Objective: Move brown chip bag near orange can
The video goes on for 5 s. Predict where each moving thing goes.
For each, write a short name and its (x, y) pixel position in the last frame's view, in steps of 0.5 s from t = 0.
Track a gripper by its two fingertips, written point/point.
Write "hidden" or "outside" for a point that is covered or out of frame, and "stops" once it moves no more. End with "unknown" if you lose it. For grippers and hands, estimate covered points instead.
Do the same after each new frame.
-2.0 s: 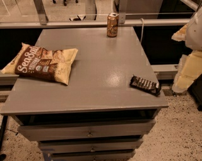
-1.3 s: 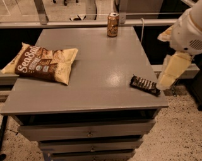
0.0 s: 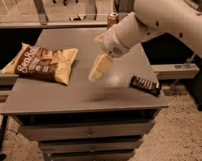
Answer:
brown chip bag: (42, 64) (42, 64) (42, 64) (42, 64) (42, 64) (42, 63) (40, 62) (47, 56) (54, 50) (66, 44) (86, 38)
robot gripper: (91, 79)/(95, 40) (86, 78)/(90, 38) (72, 76)/(76, 37) (56, 74)/(61, 37) (46, 76)/(51, 40) (43, 72)/(49, 46) (42, 66)/(46, 51) (49, 58)/(53, 46) (57, 50)/(61, 41) (68, 42)/(71, 35) (86, 36)/(89, 30)

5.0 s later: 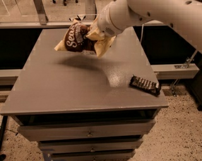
brown chip bag: (86, 38) (112, 37) (123, 37) (129, 36) (130, 36) (131, 37) (131, 38) (132, 40) stops
robot gripper: (86, 36)/(89, 30) (111, 34)/(114, 28) (123, 34)/(126, 28) (129, 33)/(132, 28) (130, 33)/(134, 28) (130, 34)/(134, 29) (130, 36)/(134, 31) (124, 45)/(134, 31) (121, 50)/(136, 31) (131, 44)/(146, 25) (142, 39)/(157, 19)

